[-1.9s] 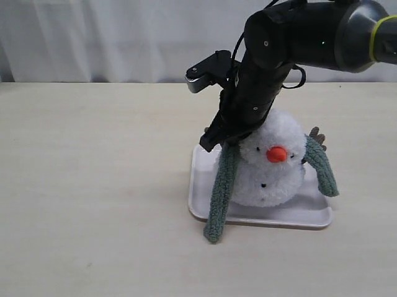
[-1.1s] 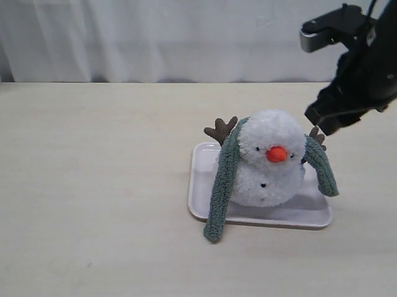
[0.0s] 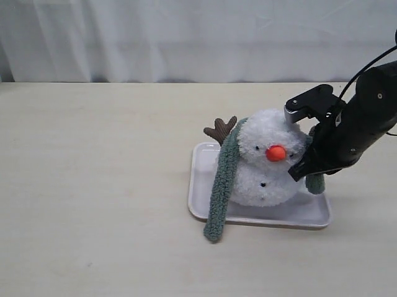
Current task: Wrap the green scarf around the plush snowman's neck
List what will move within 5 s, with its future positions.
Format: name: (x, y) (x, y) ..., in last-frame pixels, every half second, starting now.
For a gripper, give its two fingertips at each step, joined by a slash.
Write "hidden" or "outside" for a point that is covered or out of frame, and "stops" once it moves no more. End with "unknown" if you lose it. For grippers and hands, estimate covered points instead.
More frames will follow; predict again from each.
green scarf: (256, 166) (263, 163) (265, 172) (262, 179) (259, 182) (266, 182) (265, 179) (265, 178) (265, 178) (260, 172) (251, 169)
white plush snowman: (266, 158) (268, 161) (273, 166) (274, 171) (273, 174) (279, 173) (275, 169) (274, 168) (274, 168) (268, 163) (259, 160)
white rectangular tray: (259, 186) (259, 186) (264, 190) (267, 194) (266, 197) (266, 197) (266, 197) (266, 197) (266, 197) (263, 194) (254, 191)
robot's right gripper: (312, 171)/(316, 168) (343, 152)/(346, 150) (345, 163)/(348, 162) (302, 216)/(305, 215) (281, 229)/(306, 219) (316, 235)/(348, 224) (312, 181)/(345, 171) (288, 141)/(320, 132) (285, 157)/(315, 146) (272, 157)/(299, 144) (260, 149)/(282, 129)

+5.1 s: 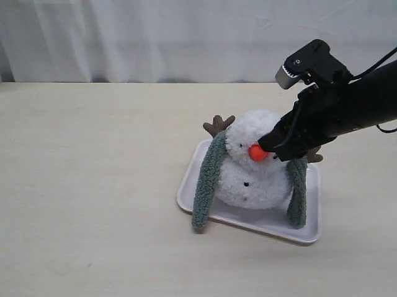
green scarf: (249, 168) (249, 168) (249, 168) (252, 158) (252, 152) (252, 151) (252, 151) (252, 151) (251, 152) (248, 155) (247, 155)
white plush snowman: (257, 160) (257, 160) (257, 160) (259, 148) (259, 142) (259, 141) (259, 141) (259, 141) (258, 142) (257, 145) (257, 145)
white rectangular tray: (252, 191) (252, 191) (252, 191) (253, 181) (254, 173) stops
robot's right gripper: (260, 146)/(282, 126) (254, 141)/(273, 121) (241, 235)/(242, 232) (256, 201)/(257, 198) (259, 164)/(260, 162) (290, 154)/(305, 146) (280, 177)/(312, 164) (284, 176)/(306, 168) (294, 178)/(297, 177) (279, 187)/(281, 187) (273, 191)/(275, 190)

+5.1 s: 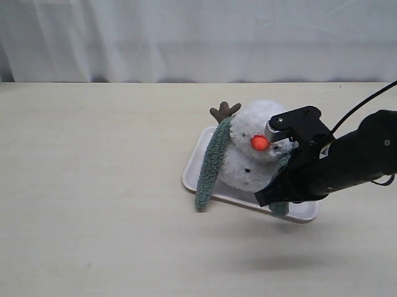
white plush snowman: (257, 145) (257, 145) (257, 148) (253, 149) (246, 152) stops
white rectangular tray: (254, 173) (254, 173) (254, 177) (251, 180) (246, 185) stops
robot's right gripper: (275, 191)/(277, 190) (323, 136)/(326, 134) (308, 162)/(310, 159) (278, 160)/(278, 157) (266, 194)/(272, 149) (238, 219)/(247, 171) (224, 195)/(244, 148) (266, 165)/(301, 140) (272, 185)/(302, 173) (286, 181)/(315, 171) (276, 207)/(300, 196)

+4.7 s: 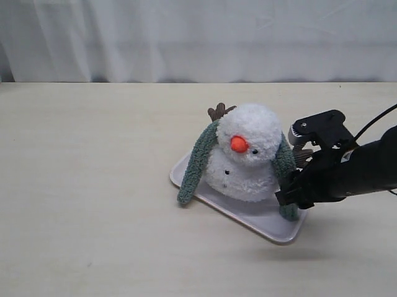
green scarf: (239, 157) (239, 157) (235, 159) stops
robot's right gripper: (283, 193)/(311, 183) (282, 204)/(287, 201) (263, 202)/(266, 202) (238, 205)/(240, 205) (222, 214)/(247, 216) (229, 221)/(259, 220) (249, 229)/(280, 225) (257, 189)/(291, 181) (221, 140)/(255, 118) (173, 204)/(207, 183) (165, 207)/(199, 197)

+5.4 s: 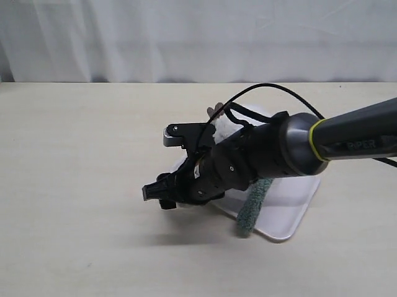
green scarf: (233, 159) (239, 147) (243, 148) stops
white plush snowman: (246, 151) (253, 140) stops
white rectangular tray: (246, 183) (252, 173) stops
robot's right gripper: (161, 198)/(194, 193) (190, 196)/(197, 195) (220, 203)/(222, 202) (210, 191)/(213, 190) (190, 150)/(192, 148) (252, 112)/(255, 110) (353, 103)/(356, 101) outside outside outside outside

